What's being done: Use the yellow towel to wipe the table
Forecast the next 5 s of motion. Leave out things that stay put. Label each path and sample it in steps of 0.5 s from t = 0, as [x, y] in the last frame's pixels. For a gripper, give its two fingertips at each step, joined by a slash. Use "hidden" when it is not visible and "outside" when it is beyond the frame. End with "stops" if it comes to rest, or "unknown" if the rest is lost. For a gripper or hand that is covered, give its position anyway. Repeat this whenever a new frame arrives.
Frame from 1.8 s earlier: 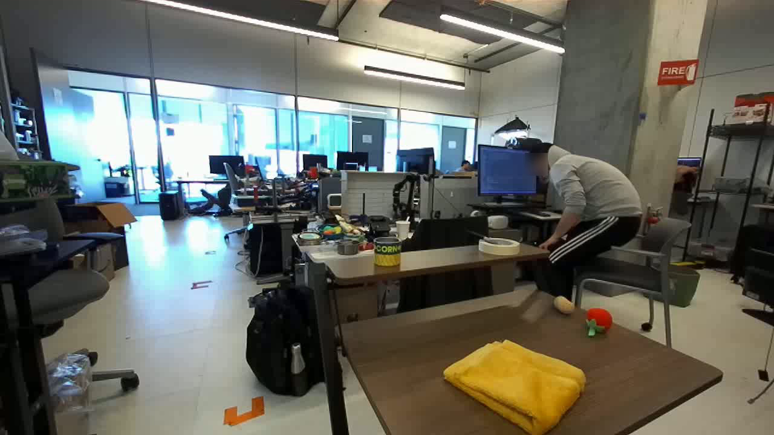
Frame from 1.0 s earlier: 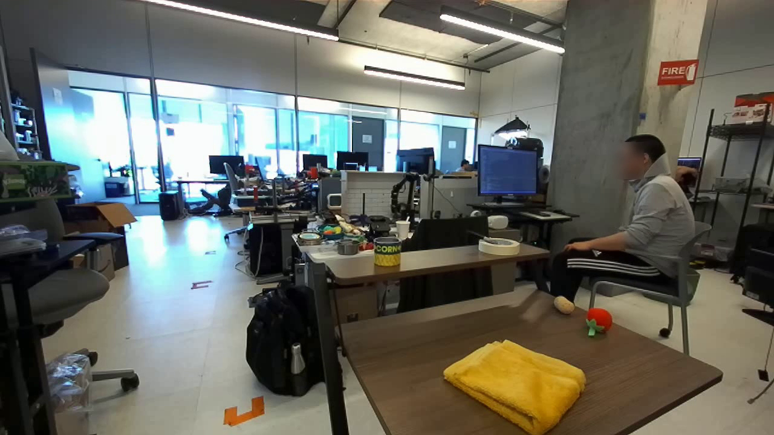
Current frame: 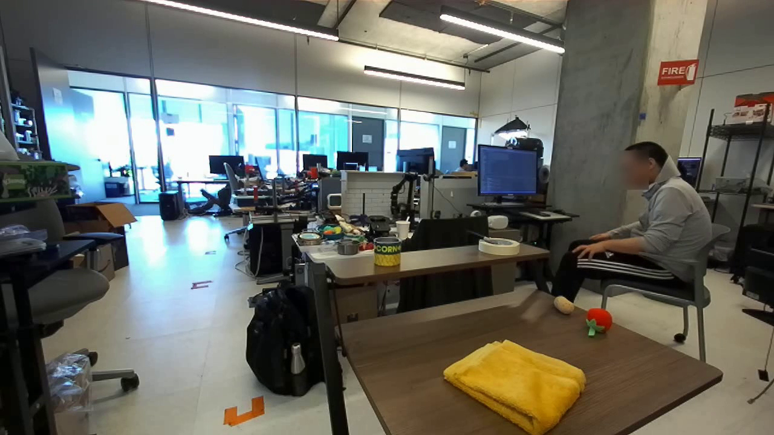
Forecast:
yellow towel: [515, 383] [515, 383] [515, 383] [515, 383] [515, 383] [515, 383] [515, 383] [515, 383] [515, 383] [530, 374] [549, 361]
gripper: outside outside outside outside/[754, 219] [738, 249]/[679, 247] [619, 314]/[565, 316] [572, 331]/[520, 333] [583, 336]/[543, 346] [575, 342]/[535, 351] [550, 371]/[509, 382] [541, 377]/[499, 382]

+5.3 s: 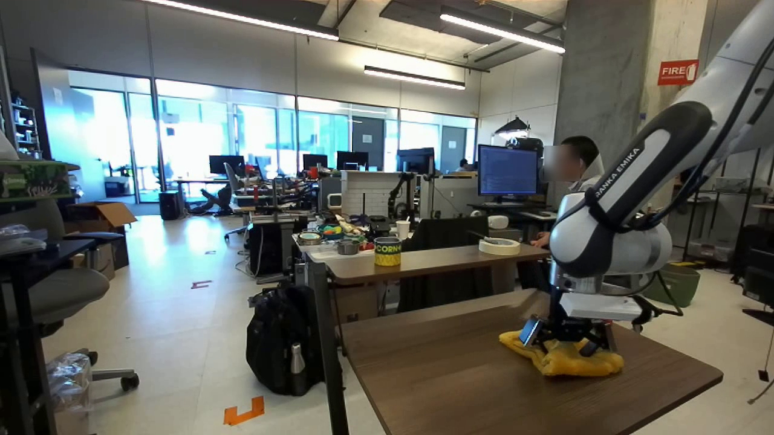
yellow towel: [562, 353] [537, 359] [512, 366] [499, 366] [519, 349] [471, 371] [495, 349] [532, 323] [487, 332] [481, 337] [495, 339]
gripper: [586, 371]/[542, 369] [572, 395]/[527, 392] [511, 427]/[461, 428] [530, 362]/[487, 353] [546, 346]/[505, 333] [500, 376]/[455, 364] [515, 364]/[472, 352] [556, 336]/[518, 321] [512, 345]/[474, 330] [500, 349]/[461, 333] [531, 353]/[488, 345]

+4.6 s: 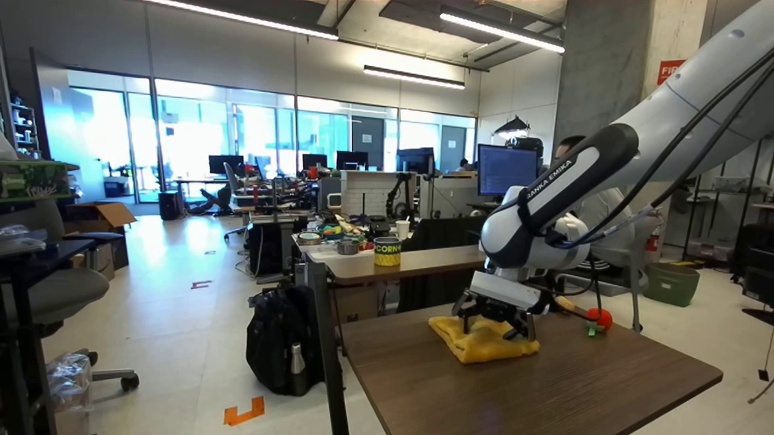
yellow towel: [484, 337] [497, 339] [510, 339] [502, 333] [437, 349] [459, 336] [494, 325] [448, 356] [469, 372] [527, 370] [537, 396]
gripper: [506, 350]/[466, 336] [531, 353]/[488, 345] [537, 344]/[496, 337] [531, 338]/[491, 335] [456, 356]/[414, 354] [480, 338]/[442, 336] [533, 329]/[496, 325] [468, 361]/[426, 356] [490, 392]/[441, 390] [585, 362]/[540, 361] [568, 412]/[520, 417]

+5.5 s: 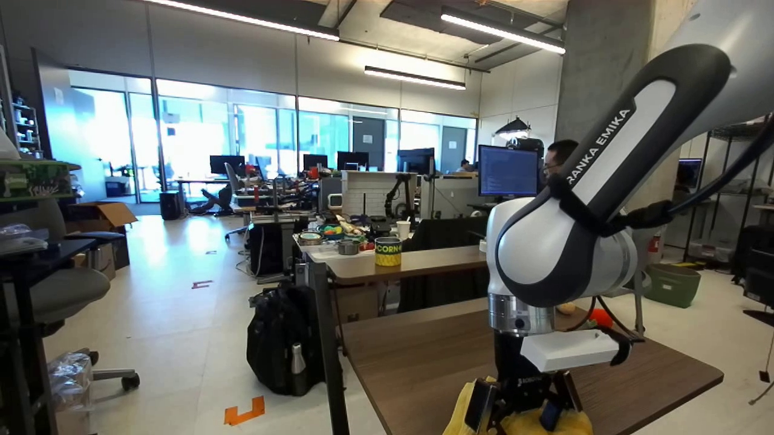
yellow towel: [515, 428] [585, 383] [615, 368] [528, 384] [461, 400] [494, 366] [500, 350] [455, 350] [478, 332] [465, 337] [429, 356]
gripper: outside [622, 380]/[577, 386] [657, 372]/[608, 375] [554, 387]/[506, 381] [476, 426]/[424, 422] [527, 344]/[486, 336] [532, 343]/[493, 333] [463, 353]/[424, 346] [508, 319]/[473, 314] [495, 335]/[460, 329] [446, 359]/[406, 356]

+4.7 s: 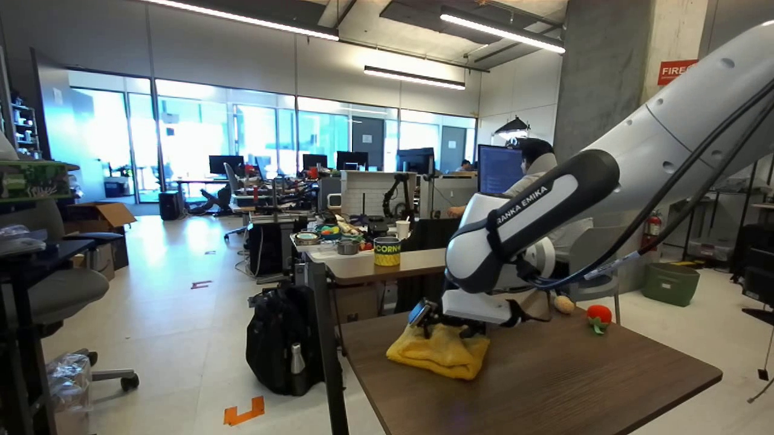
yellow towel: [439, 348] [421, 361] [429, 354] stops
red plush tomato: [600, 318] [600, 318] [600, 318] [600, 318] [600, 318] [602, 318] [577, 321] [523, 341] [481, 427] hidden hidden
gripper: [464, 347]/[426, 342] [449, 345]/[409, 342] [522, 279]/[484, 280] [589, 285]/[549, 289] [608, 302]/[567, 307] [623, 310]/[591, 314] [591, 320]/[581, 321] [525, 340]/[519, 340] outside outside outside

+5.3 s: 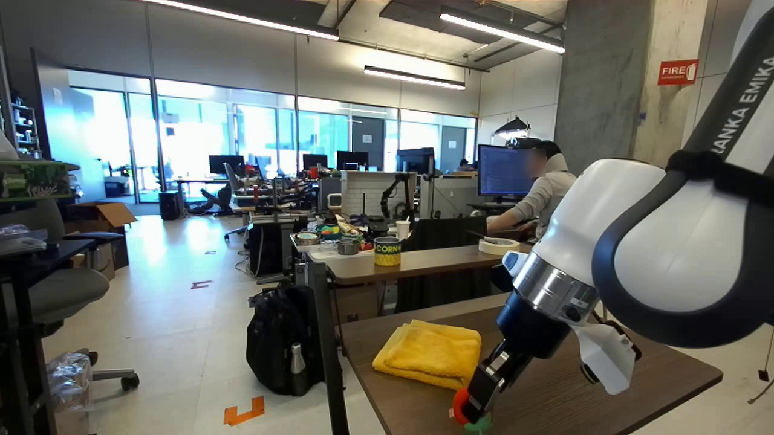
beige toy potato: hidden hidden [564, 304] [564, 304] [564, 304] [564, 304] [550, 306] [520, 314] [474, 335] [516, 393] [545, 402]
gripper: [476, 408]/[472, 412] [485, 381]/[471, 390] [501, 299]/[470, 301] [560, 254]/[527, 251] [596, 289]/[559, 283] [590, 303]/[553, 296] [566, 308]/[554, 305] [509, 305]/[508, 305] [473, 335]/[473, 335] [518, 400]/[518, 400] [554, 403]/[542, 405]

